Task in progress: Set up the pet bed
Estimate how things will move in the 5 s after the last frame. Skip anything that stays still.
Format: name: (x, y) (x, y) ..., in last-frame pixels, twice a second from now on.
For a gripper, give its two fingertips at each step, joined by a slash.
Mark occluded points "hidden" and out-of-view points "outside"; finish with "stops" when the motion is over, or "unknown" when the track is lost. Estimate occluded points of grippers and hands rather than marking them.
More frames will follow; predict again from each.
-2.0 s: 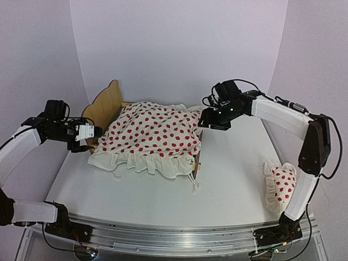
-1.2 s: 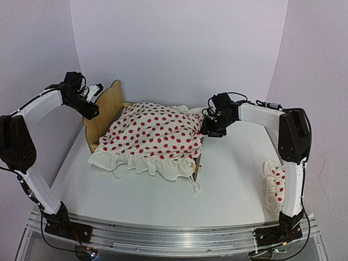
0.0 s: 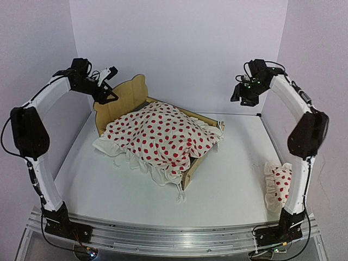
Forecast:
wooden pet bed frame: (154, 132) (154, 133) (152, 139) (155, 144) (161, 147) (164, 148) (165, 149) (165, 149) (165, 148) (165, 144) (164, 141)
large strawberry-print cushion with ties: (157, 141) (157, 141) (156, 148) (153, 152) (153, 153) (152, 152) (153, 153) (153, 153) (153, 152) (153, 145) (147, 136)
robot's left gripper: (112, 90)/(118, 99) (113, 156)/(113, 167) (112, 151)/(113, 163) (103, 156)/(103, 168) (119, 143)/(118, 155) (128, 123)/(128, 137) (98, 102)/(102, 117) (91, 155)/(91, 171) (95, 166)/(97, 181) (96, 147)/(102, 158) (100, 128)/(106, 140)
robot's right gripper: (231, 101)/(240, 104) (215, 113)/(220, 117) (209, 136)/(213, 139) (199, 174)/(205, 175) (192, 195)/(201, 195) (174, 200)/(186, 198) (202, 151)/(217, 148) (222, 105)/(231, 106) (218, 107)/(221, 107) (224, 123)/(228, 122) (218, 149)/(224, 148)

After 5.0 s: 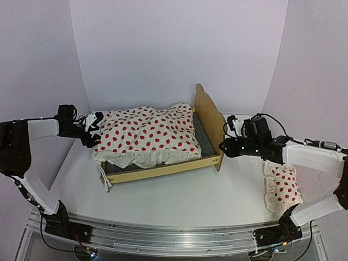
large strawberry-print cushion with ties: (147, 136) (146, 137) (146, 137) (146, 138) (146, 137) (143, 134) (141, 133) stops
robot's left gripper: (99, 129)/(105, 140) (97, 128)/(104, 139) (79, 121)/(89, 131) (115, 142)/(118, 159) (122, 153)/(122, 161) (121, 143)/(122, 146) (146, 122)/(147, 142) (161, 127)/(163, 133) (152, 121)/(152, 121) (150, 118)/(150, 118) (150, 118)/(150, 118)
robot's right gripper: (219, 147)/(224, 146) (228, 149)/(238, 150) (206, 111)/(216, 111) (175, 153)/(189, 148) (189, 155)/(192, 154) (186, 129)/(186, 129) (178, 123)/(179, 123) (171, 123)/(173, 123) (183, 135)/(191, 133) (179, 150)/(186, 146) (174, 145)/(177, 144)

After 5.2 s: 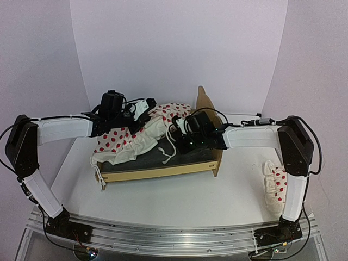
large strawberry-print cushion with ties: (139, 133) (139, 133) (140, 133) (141, 134) (141, 134) (141, 134) (141, 134) (141, 134) (142, 135) (144, 136) (147, 137)
robot's left gripper: (150, 118)/(150, 118) (151, 119)/(151, 119) (153, 121)/(153, 121) (153, 122)/(153, 122) (154, 124)/(155, 124) (155, 124)/(155, 125) (155, 124)/(155, 124) (155, 124)/(155, 124) (155, 124)/(155, 124) (161, 131)/(161, 131) (167, 140)/(167, 140)
robot's right gripper: (176, 145)/(176, 145) (193, 138)/(193, 138) (201, 148)/(201, 148) (198, 159)/(198, 159) (194, 158)/(201, 155) (163, 157)/(168, 154) (164, 158)/(169, 154) (167, 158)/(172, 154) (172, 153)/(172, 153) (192, 169)/(193, 169) (202, 183)/(209, 179)

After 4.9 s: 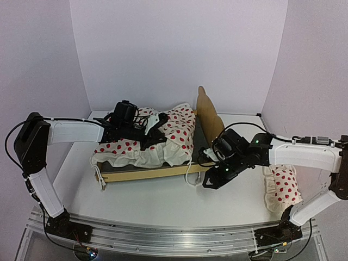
wooden pet bed frame: (162, 142) (162, 142) (162, 142) (162, 142) (163, 142) (164, 142) (166, 142) (166, 142) (166, 142) (166, 142) (171, 136)
large strawberry-print cushion with ties: (147, 137) (147, 137) (147, 137) (149, 137) (152, 137) (156, 138) (156, 140) (156, 140) (156, 140) (157, 140) (161, 134)
robot's left gripper: (167, 139)/(167, 140) (163, 131)/(165, 144) (111, 141)/(114, 153) (108, 156)/(108, 157) (112, 152)/(112, 152) (113, 162)/(113, 162) (113, 159)/(111, 170) (151, 153)/(149, 166) (167, 162)/(166, 175) (165, 167)/(165, 173) (171, 161)/(171, 161)
robot's right gripper: (203, 185)/(210, 182) (189, 158)/(200, 155) (189, 162)/(196, 160) (199, 155)/(200, 155) (212, 143)/(212, 143) (214, 145)/(216, 145) (211, 151)/(219, 150) (215, 164)/(223, 163) (211, 190)/(218, 187) (207, 181)/(213, 177) (204, 176)/(212, 173)

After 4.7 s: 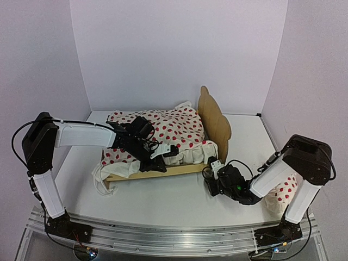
wooden pet bed frame: (167, 141) (173, 134) (173, 131) (173, 130) (173, 130) (172, 129) (167, 133) (163, 136) stops
large strawberry-print cushion with ties: (157, 139) (162, 131) (164, 128) (164, 128) (164, 128) (163, 127) (157, 129) (154, 132) stops
robot's left gripper: (165, 169)/(165, 171) (173, 156)/(173, 156) (175, 148)/(175, 149) (175, 148)/(175, 148) (175, 148)/(176, 149) (175, 147)/(175, 147) (164, 153)/(164, 154) (158, 161)/(158, 162) (159, 146)/(155, 161) (170, 154)/(165, 170) (172, 155)/(170, 170)
robot's right gripper: (205, 179)/(213, 176) (203, 174)/(212, 170) (209, 163)/(220, 159) (215, 162)/(226, 158) (217, 152)/(223, 151) (218, 155)/(219, 155) (220, 180)/(220, 180) (212, 188)/(212, 188) (208, 193)/(209, 194) (217, 197)/(225, 198) (207, 191)/(213, 190)

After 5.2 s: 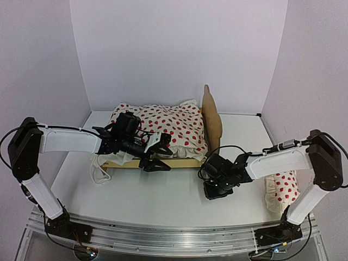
robot's left gripper: (172, 154)/(170, 169) (174, 155)/(174, 169) (193, 163)/(196, 170) (197, 174)/(205, 179) (198, 172)/(207, 176) (192, 173)/(200, 178) (188, 172)/(196, 177) (187, 172)/(194, 176) (189, 174)/(195, 179) (191, 176)/(197, 181) (193, 164)/(196, 180)
robot's right gripper: (206, 195)/(211, 195) (205, 194)/(205, 194) (212, 186)/(213, 186) (216, 184)/(217, 184) (220, 184)/(226, 185) (210, 180)/(217, 179) (205, 181)/(211, 179) (200, 178)/(201, 178) (198, 177)/(198, 177) (200, 176)/(200, 175) (201, 178)/(201, 178)

